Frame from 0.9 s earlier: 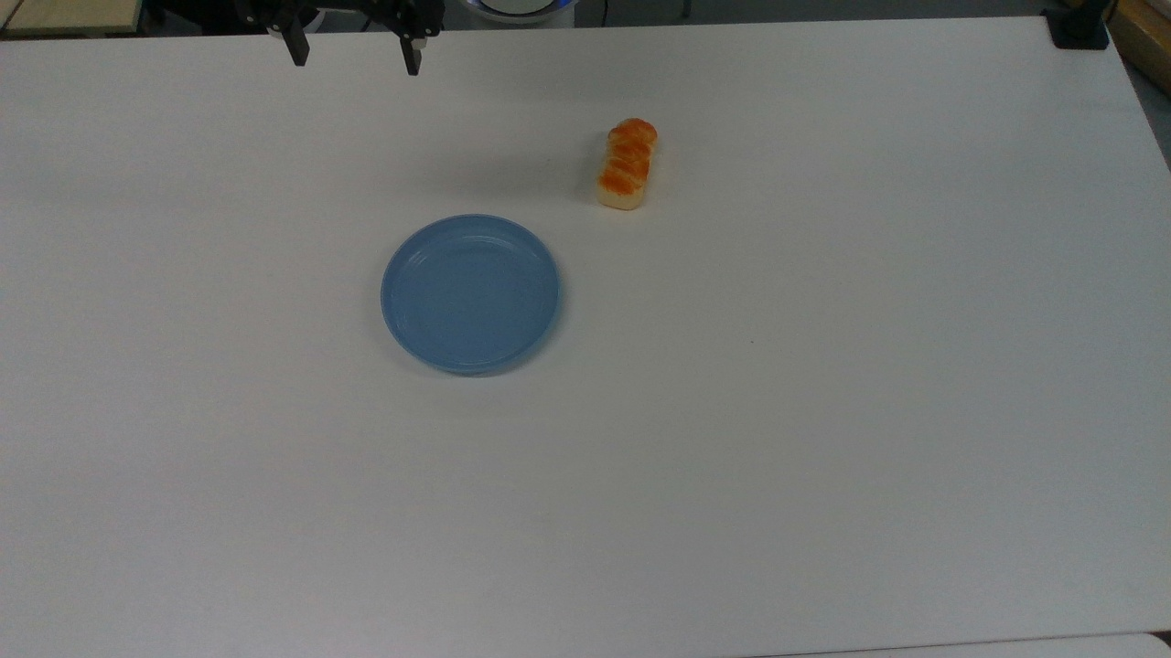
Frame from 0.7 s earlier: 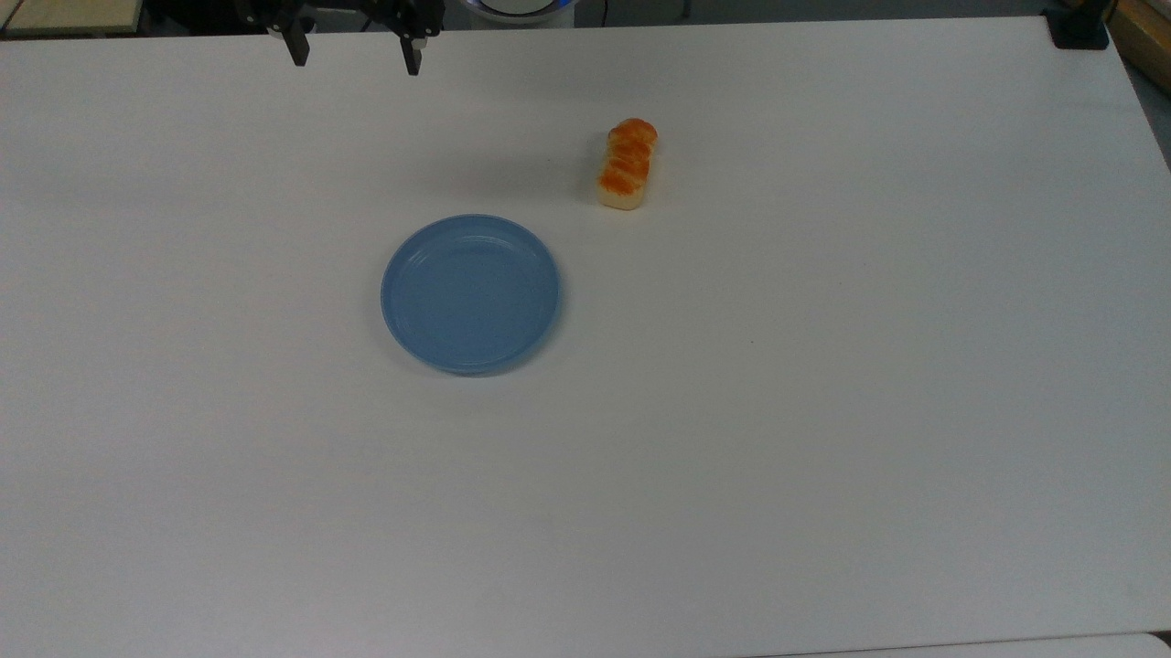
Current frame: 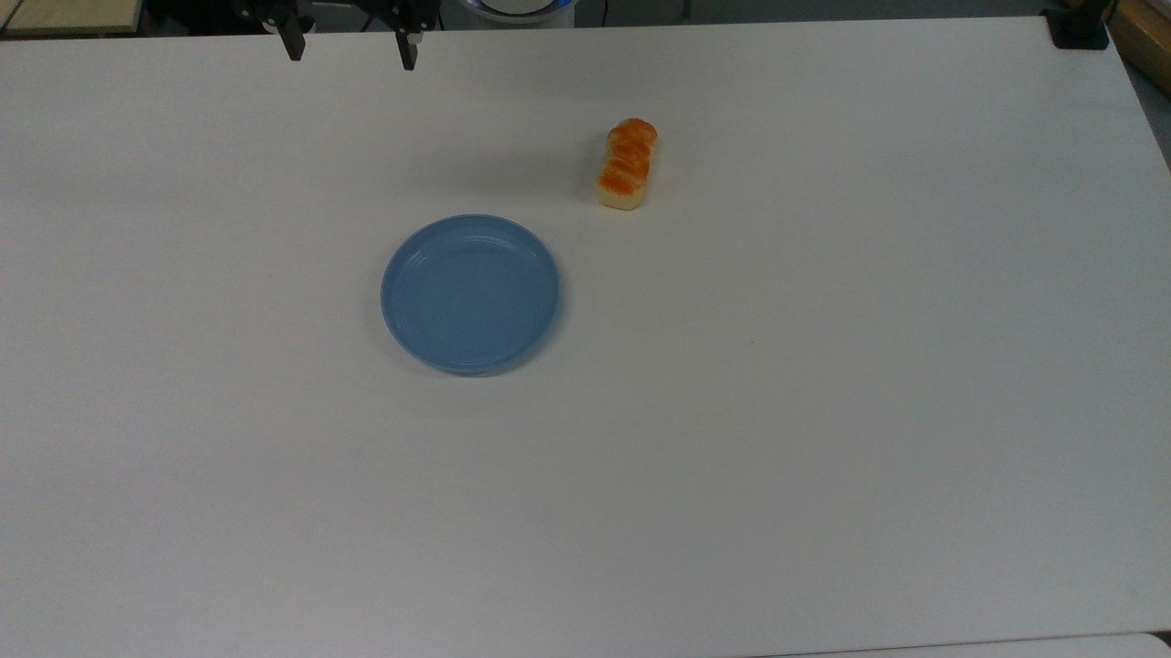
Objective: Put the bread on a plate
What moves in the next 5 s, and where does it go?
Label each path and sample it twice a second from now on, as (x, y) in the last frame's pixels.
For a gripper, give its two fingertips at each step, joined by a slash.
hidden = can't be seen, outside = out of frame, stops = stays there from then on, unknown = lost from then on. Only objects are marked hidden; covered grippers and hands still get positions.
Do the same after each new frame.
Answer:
gripper: (303, 63)/(406, 68) (305, 51)/(407, 56) (314, 52)/(417, 56) (419, 77)/(517, 70) (501, 86)/(591, 72) (542, 101)/(627, 94) (583, 111)/(661, 104) (594, 123)/(668, 116) (612, 157)/(684, 152) (619, 165)/(678, 160) (630, 170)/(668, 167)

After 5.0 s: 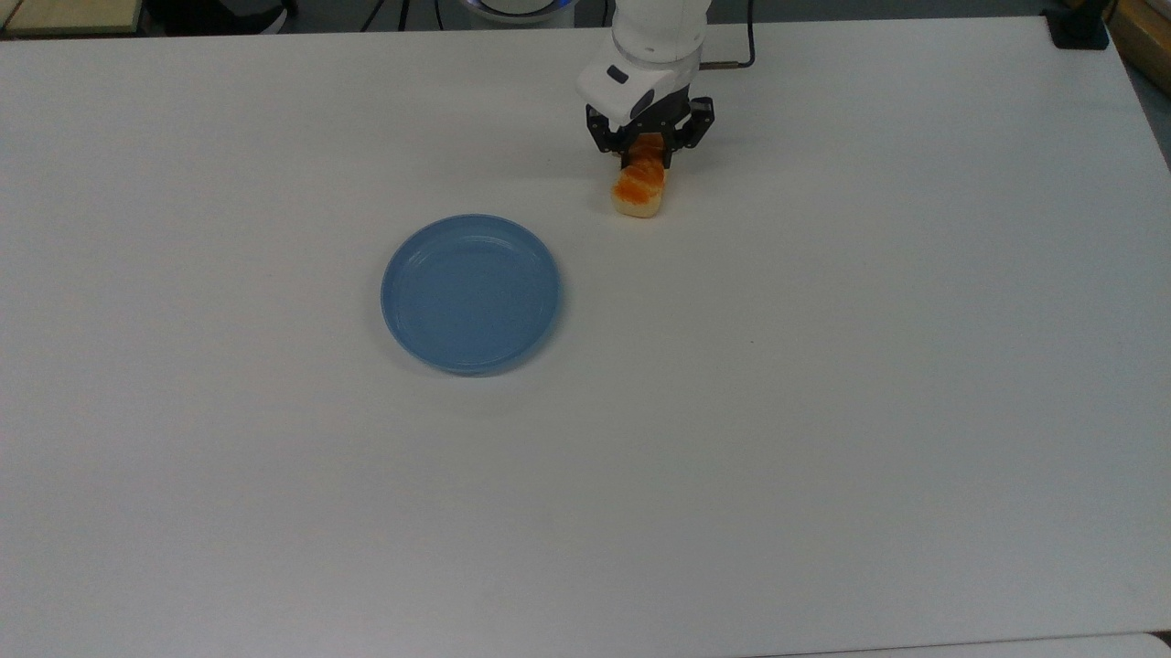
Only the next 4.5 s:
bread roll: (642, 174) (622, 167) (581, 196) (528, 244) (493, 284) stops
gripper: (632, 172)/(670, 169) (600, 152)/(644, 150) (561, 193)/(607, 193) (510, 233)/(557, 236) (476, 270)/(526, 275) (441, 281)/(523, 292) (425, 246)/(515, 258) (390, 78)/(491, 83) (388, 59)/(489, 61) (377, 57)/(477, 61)

